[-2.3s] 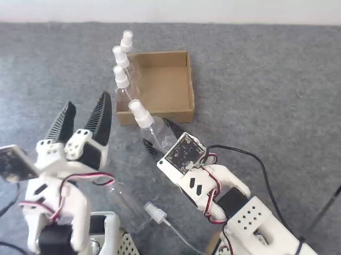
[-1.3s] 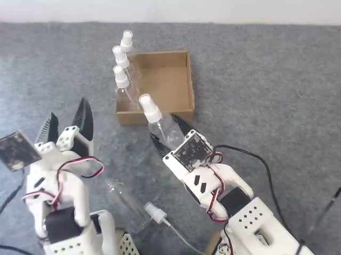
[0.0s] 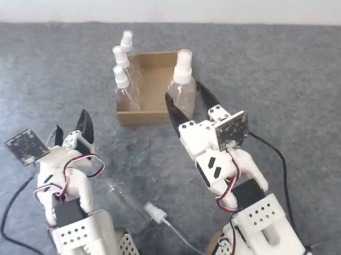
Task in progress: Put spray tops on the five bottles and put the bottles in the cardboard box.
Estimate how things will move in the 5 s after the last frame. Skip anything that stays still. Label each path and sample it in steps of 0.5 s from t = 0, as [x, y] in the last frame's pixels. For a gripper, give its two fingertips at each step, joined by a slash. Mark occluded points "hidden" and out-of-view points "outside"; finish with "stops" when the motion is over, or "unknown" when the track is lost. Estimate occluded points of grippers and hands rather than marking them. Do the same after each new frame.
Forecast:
clear bottle with white spray top: [183, 88] [175, 67] [177, 53] [171, 52] [166, 53] [164, 55] [165, 55] [165, 56] [166, 55] [167, 54] [169, 56]
right gripper: [166, 92]/[196, 81] [160, 73]/[188, 62] [162, 58]/[188, 50] [159, 56]/[182, 49] [155, 56]/[177, 50] [154, 59]/[174, 52] [155, 59]/[175, 52] [156, 59]/[176, 52] [157, 59]/[179, 51] [158, 61]/[181, 52] [161, 66]/[185, 57]

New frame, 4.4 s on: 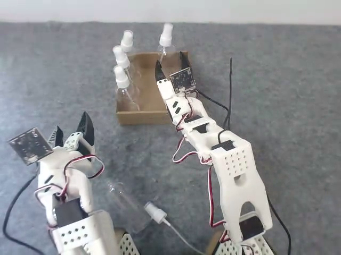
clear uncapped bottle: [128, 206] [128, 206] [128, 206] [128, 206] [128, 206] [128, 206] [128, 206] [128, 206] [128, 206] [125, 210] [124, 212]
left gripper: [58, 125]/[85, 111] [57, 125]/[85, 110] [56, 124]/[84, 109] [56, 124]/[84, 109] [53, 124]/[81, 109] [44, 125]/[71, 109] [33, 129]/[58, 110] [21, 135]/[44, 113] [6, 143]/[27, 117] [2, 146]/[20, 119] [0, 147]/[17, 120]
right gripper: [158, 59]/[181, 51] [160, 65]/[184, 56] [163, 71]/[188, 62] [161, 77]/[186, 68] [151, 91]/[176, 78] [140, 111]/[164, 96] [132, 144]/[153, 129] [128, 180]/[144, 164] [126, 192]/[139, 175] [129, 198]/[141, 182] [132, 203]/[143, 188]

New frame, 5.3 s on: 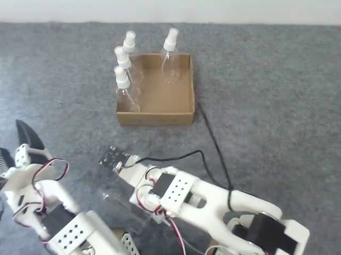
clear uncapped bottle: [125, 211] [124, 211] [123, 210] [123, 207] [123, 204] [121, 203] [118, 202] [119, 199] [121, 197] [124, 190] [129, 178]
white spray top with tube: [167, 223] [167, 223] [168, 223] [169, 223] [170, 224] [171, 221] [173, 218] stops
left gripper: [0, 147]/[17, 120] [0, 149]/[12, 121] [0, 151]/[8, 123] [0, 154]/[5, 125] [0, 156]/[1, 127] stops
right gripper: [134, 204]/[144, 189] [129, 206]/[140, 190] [124, 207]/[136, 190] [120, 205]/[134, 188] [116, 203]/[132, 187] [121, 200]/[135, 185] [128, 198]/[141, 182] [126, 200]/[140, 185] [122, 204]/[137, 188] [121, 202]/[137, 186] [126, 191]/[143, 174]

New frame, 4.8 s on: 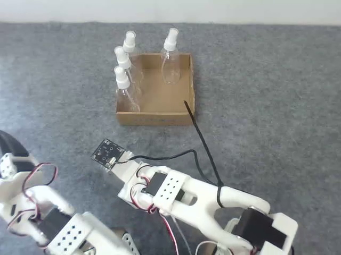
clear uncapped bottle: [126, 183] [133, 171] [148, 153] [161, 151] [195, 148] [212, 156] [217, 164] [218, 164] hidden hidden hidden
left gripper: [0, 159]/[0, 129] [0, 154]/[1, 125] [20, 133]/[39, 110] [24, 129]/[47, 107] stops
right gripper: [123, 196]/[140, 180] [131, 184]/[148, 167] [145, 167]/[162, 149] [160, 167]/[177, 149] [191, 162]/[211, 148] [206, 169]/[226, 155] [210, 174]/[229, 161] [209, 172]/[229, 160] [207, 165]/[227, 154] stops

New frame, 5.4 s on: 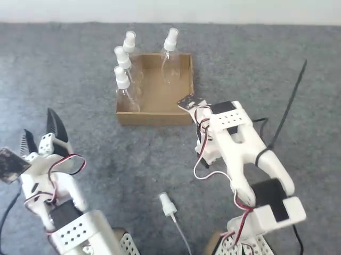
clear uncapped bottle: hidden hidden hidden hidden [228, 124] [236, 122] [236, 122] [243, 121] [246, 120] stops
left gripper: [24, 129]/[48, 108] [24, 129]/[48, 108] [27, 129]/[51, 109] [33, 131]/[58, 112] [39, 133]/[65, 116] [51, 128]/[84, 117] [85, 142]/[118, 139] [114, 160]/[143, 163] [136, 176]/[158, 186] [146, 186]/[163, 200] [150, 193]/[165, 208]
right gripper: [206, 166]/[225, 155] [207, 152]/[228, 140] [208, 140]/[231, 130] [211, 131]/[236, 124] [214, 123]/[240, 119] [222, 120]/[249, 118] [222, 120]/[249, 118] [229, 118]/[257, 118] [233, 117]/[260, 118] stops

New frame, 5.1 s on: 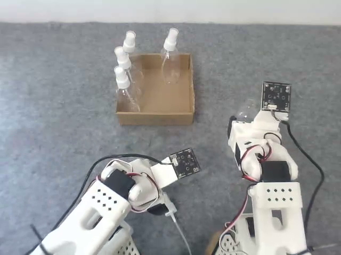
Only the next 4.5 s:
white spray top with tube: [173, 217] [173, 217] [168, 208] [165, 200] [163, 194] [163, 194] [163, 194] [161, 194] [152, 192] [139, 187]
left gripper: [151, 194]/[166, 209] [160, 199]/[170, 217] [149, 187]/[163, 200] [140, 173]/[160, 181] [134, 162]/[159, 168] [141, 168]/[166, 176] [149, 174]/[172, 184] [153, 174]/[167, 180] [151, 172]/[161, 176] [142, 166]/[151, 170]

